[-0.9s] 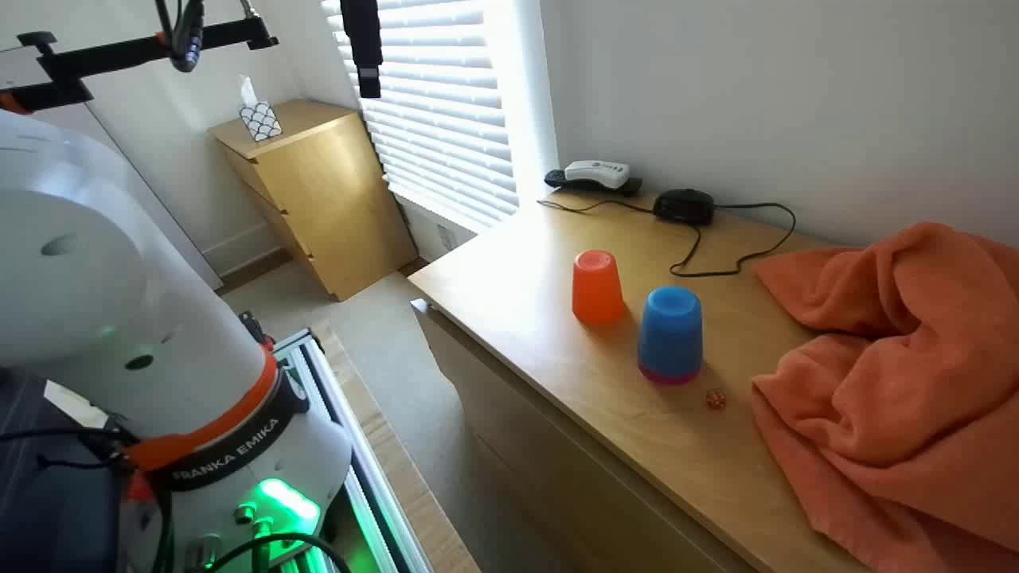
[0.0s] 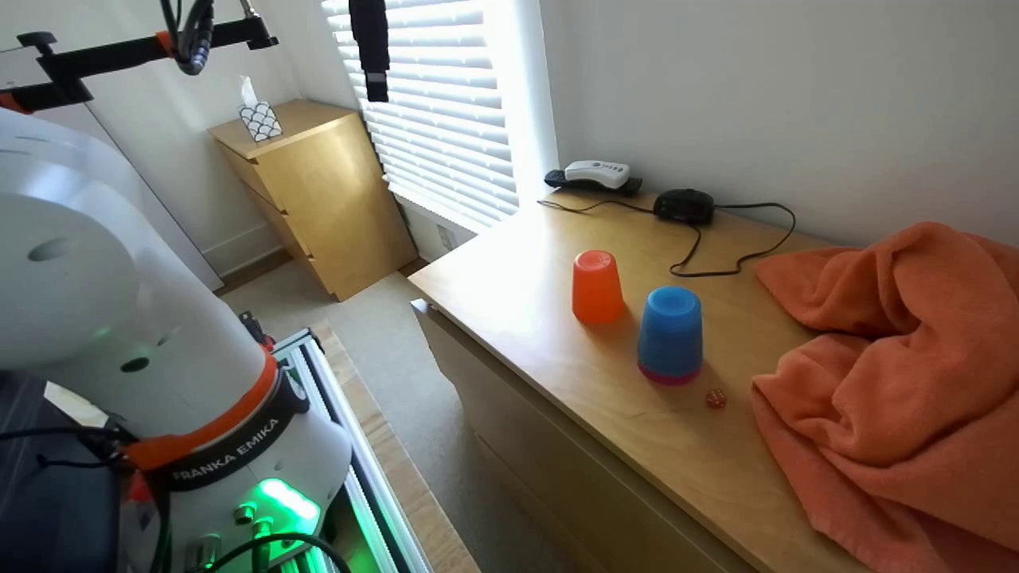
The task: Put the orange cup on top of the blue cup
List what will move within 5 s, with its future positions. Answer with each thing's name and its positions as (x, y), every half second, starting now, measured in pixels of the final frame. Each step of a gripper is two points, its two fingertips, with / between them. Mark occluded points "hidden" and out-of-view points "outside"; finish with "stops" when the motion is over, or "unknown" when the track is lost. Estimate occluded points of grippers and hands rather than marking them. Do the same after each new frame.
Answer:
orange plastic cup: (597, 288) (597, 288) (597, 288) (597, 288) (597, 288) (597, 288) (597, 288) (597, 289) (598, 287) (618, 256) (639, 225)
black robot gripper: (377, 100)/(382, 68) (423, 137)/(433, 102) (468, 174)/(484, 135) (510, 209)/(530, 169) (537, 238)/(562, 204) (550, 264)/(577, 231) (559, 280)/(584, 245) (569, 278)/(591, 247) (582, 276)/(601, 252) (598, 246)/(618, 220) (615, 215)/(636, 188)

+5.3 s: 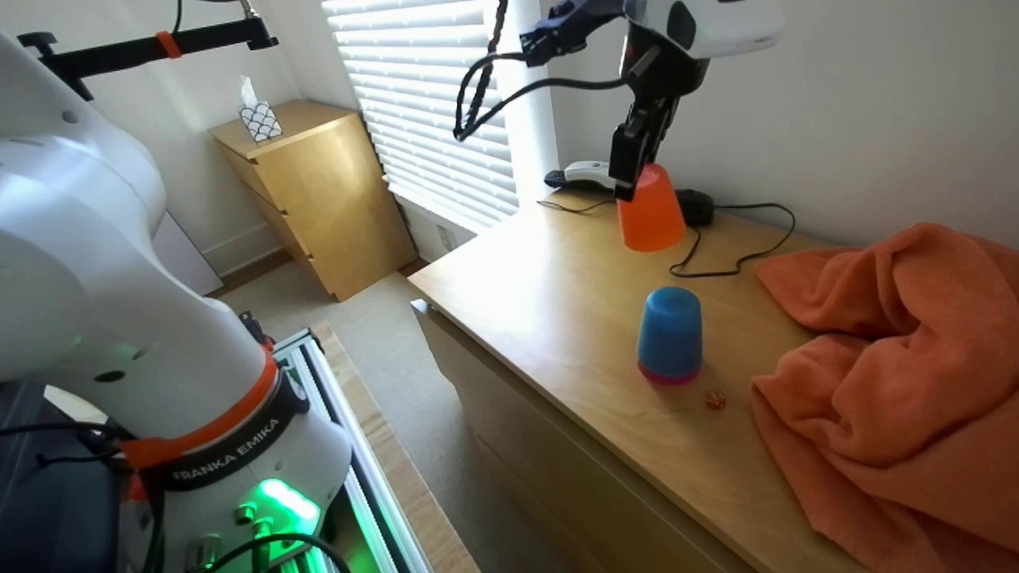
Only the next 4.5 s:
orange plastic cup: (650, 209) (671, 196) (681, 210) (680, 238) (677, 265) (678, 281) (673, 307) (670, 320) stops
black robot gripper: (624, 199)/(645, 170) (638, 183)/(670, 154) (647, 195)/(685, 165) (649, 218)/(692, 192) (649, 243)/(695, 219) (652, 259)/(697, 236) (651, 260)/(706, 231) (665, 242)/(724, 208) (691, 216)/(743, 177) (715, 194)/(755, 151)

